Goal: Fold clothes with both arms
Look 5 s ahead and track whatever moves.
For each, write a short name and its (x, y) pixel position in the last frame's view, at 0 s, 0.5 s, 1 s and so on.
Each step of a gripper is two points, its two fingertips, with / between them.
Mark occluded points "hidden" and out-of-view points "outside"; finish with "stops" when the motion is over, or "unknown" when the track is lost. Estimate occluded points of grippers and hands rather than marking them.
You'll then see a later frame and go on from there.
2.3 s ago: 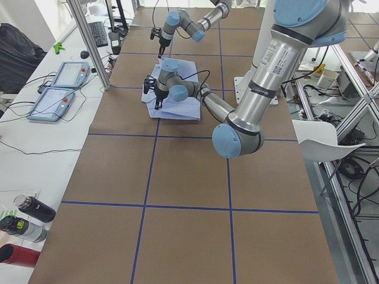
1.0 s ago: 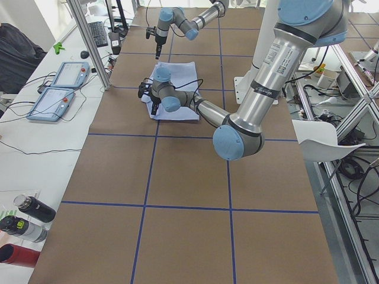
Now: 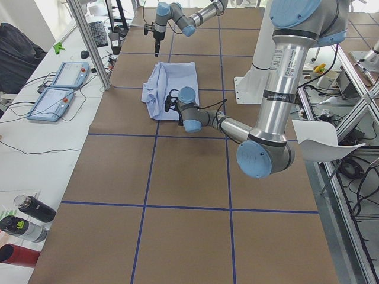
light blue shirt: (172, 91) (172, 91) (172, 91) (172, 91) (169, 96) (164, 101) (160, 107) (158, 109) (156, 110) stops
robot's left gripper: (180, 123)/(183, 109) (190, 121)/(193, 108) (194, 121)/(196, 111) (196, 119)/(197, 113) (198, 119)/(198, 119) (174, 130)/(174, 130) (131, 132)/(131, 132) (114, 129)/(116, 125) (123, 130)/(128, 117) (125, 130)/(131, 118) (126, 131)/(131, 119)
robot's right gripper: (156, 56)/(157, 49) (157, 56)/(157, 49) (157, 56)/(157, 49) (157, 56)/(157, 49) (157, 56)/(157, 49) (157, 56)/(157, 49) (157, 56)/(157, 49) (157, 58)/(158, 51) (167, 71)/(172, 65) (177, 81)/(184, 76) (183, 85)/(188, 81)

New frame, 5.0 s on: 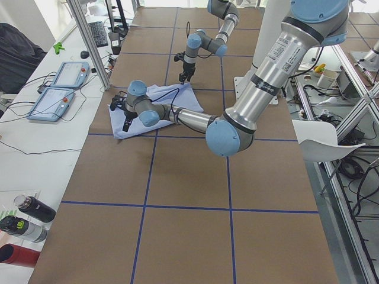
light blue shirt: (155, 111) (155, 111) (162, 106) (171, 101) (179, 96) stops
robot's right gripper: (183, 85)/(188, 81) (183, 86)/(188, 83) (185, 84)/(185, 84) (192, 75)/(192, 75) (211, 72)/(211, 72) (211, 71)/(213, 69) (197, 73)/(197, 65) (195, 78)/(190, 68) (196, 81)/(190, 71) (197, 84)/(191, 73) (198, 83)/(192, 73)

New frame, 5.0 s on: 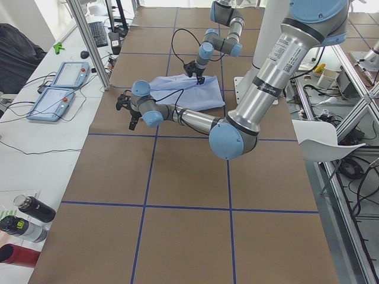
robot's left gripper: (133, 129)/(138, 116) (133, 129)/(138, 116) (133, 129)/(138, 116) (133, 128)/(139, 116) (135, 127)/(140, 115) (135, 126)/(141, 114) (139, 120)/(144, 108) (162, 112)/(165, 98) (186, 104)/(186, 90) (197, 103)/(197, 89) (202, 105)/(200, 91)
robot's right gripper: (198, 83)/(192, 73) (198, 83)/(192, 73) (201, 85)/(194, 74) (198, 83)/(192, 73) (191, 72)/(184, 62) (192, 60)/(185, 51) (187, 59)/(183, 50) (183, 59)/(183, 51) (182, 59)/(184, 53) stops

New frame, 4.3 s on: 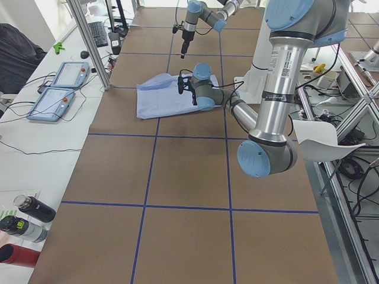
robot's left gripper: (194, 103)/(193, 88) (200, 104)/(199, 90) (203, 105)/(202, 92) (206, 107)/(204, 94) (210, 107)/(208, 94) (213, 108)/(210, 95) (218, 108)/(215, 96) (220, 104)/(217, 97) (220, 106)/(218, 99) (220, 105)/(218, 100) (219, 103)/(219, 103)
robot's right gripper: (182, 58)/(185, 53) (183, 58)/(186, 53) (184, 59)/(187, 54) (186, 60)/(189, 55) (189, 64)/(192, 59) (191, 66)/(195, 61) (191, 66)/(195, 61) (191, 66)/(195, 61) (191, 66)/(195, 61) (191, 66)/(195, 61) (195, 69)/(201, 64)

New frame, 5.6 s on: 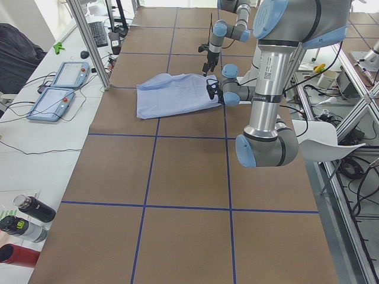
light blue shirt: (179, 95) (179, 95) (179, 95) (179, 95) (179, 95) (179, 95) (179, 95) (179, 94) (189, 92) (194, 91) (191, 94)
robot's left gripper: (219, 102)/(219, 102) (219, 102)/(219, 102) (219, 102)/(219, 102) (219, 102)/(219, 102) (219, 102)/(219, 102) (219, 102)/(219, 102) (219, 101)/(219, 101) (220, 95)/(220, 95) (227, 80)/(227, 80) (232, 74)/(232, 73) (214, 80)/(214, 80)
robot's right gripper: (205, 76)/(212, 72) (209, 79)/(216, 74) (210, 80)/(216, 75) (210, 81)/(216, 77) (210, 81)/(214, 79) (211, 81)/(213, 80) (211, 80)/(211, 80) (210, 75)/(210, 75) (219, 61)/(219, 61) (222, 56)/(222, 56) (204, 63)/(205, 63)

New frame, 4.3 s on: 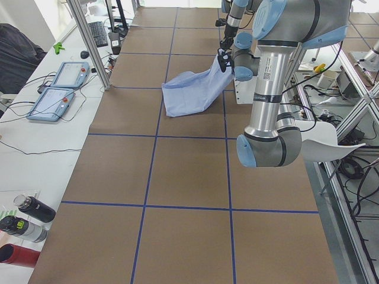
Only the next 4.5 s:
light blue shirt: (195, 91) (193, 93) (190, 95) (185, 96) (179, 96) stops
robot's left gripper: (233, 73)/(233, 73) (224, 76)/(224, 76) (201, 84)/(201, 84) (182, 94)/(182, 94) (170, 105)/(170, 105) (165, 108)/(165, 103) (160, 106)/(162, 94) (156, 116)/(163, 105) (147, 147)/(159, 135) (153, 184)/(163, 167)
robot's right gripper: (223, 55)/(223, 55) (214, 60)/(214, 60) (192, 67)/(192, 67) (178, 77)/(178, 77) (173, 81)/(173, 81) (167, 81)/(169, 78) (159, 69)/(163, 62) (161, 46)/(161, 39) (171, 25)/(169, 18) (186, 10)/(183, 5)

